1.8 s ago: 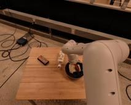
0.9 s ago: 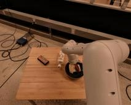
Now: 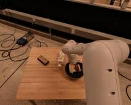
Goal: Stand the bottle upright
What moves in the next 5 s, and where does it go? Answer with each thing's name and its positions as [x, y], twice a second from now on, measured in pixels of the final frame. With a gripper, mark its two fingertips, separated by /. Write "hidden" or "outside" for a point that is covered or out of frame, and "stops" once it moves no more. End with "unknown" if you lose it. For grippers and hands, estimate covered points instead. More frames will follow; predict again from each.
robot's right gripper: [72, 73]/[79, 64] [72, 73]/[79, 64] [72, 73]/[79, 64] [72, 73]/[79, 64] [72, 73]/[79, 63] [70, 68]/[76, 58] [65, 64]/[72, 55] [62, 61]/[70, 54] [59, 59]/[68, 53] [58, 59]/[67, 54] [58, 60]/[67, 55]

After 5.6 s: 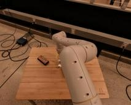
clear plastic bottle with white cap: [61, 58] hidden hidden [65, 57] [65, 57] [65, 57] [65, 57] [65, 58] [66, 57] stops
robot's right gripper: [58, 61]/[67, 56] [59, 61]/[68, 55] [62, 59]/[71, 53] [60, 59]/[68, 52] [60, 58]/[68, 52] [65, 59]/[72, 52] [67, 60]/[72, 52] [67, 61]/[71, 52] [68, 61]/[71, 52] [69, 60]/[71, 51] [70, 60]/[72, 50]

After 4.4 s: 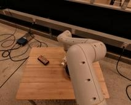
clear plastic bottle with white cap: [67, 57] [67, 57] [67, 57] [66, 57] [65, 57] [65, 56] [65, 56] [66, 56] [66, 56] [66, 54] [65, 53]
robot's right gripper: [68, 61]/[71, 51] [70, 60]/[72, 50] [70, 61]/[72, 50] [67, 60]/[69, 50] [64, 62]/[67, 51] [63, 62]/[65, 52] [64, 61]/[65, 51] [65, 62]/[65, 51] [66, 60]/[65, 53] [66, 57]/[66, 56] [64, 56]/[64, 55]

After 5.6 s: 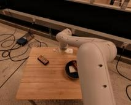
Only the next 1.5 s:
clear plastic bottle with white cap: [64, 51] [66, 50] [68, 49] [69, 49]
robot's right gripper: [63, 53]/[63, 53] [63, 51]/[63, 51] [66, 50]/[66, 50] [68, 51]/[68, 51]

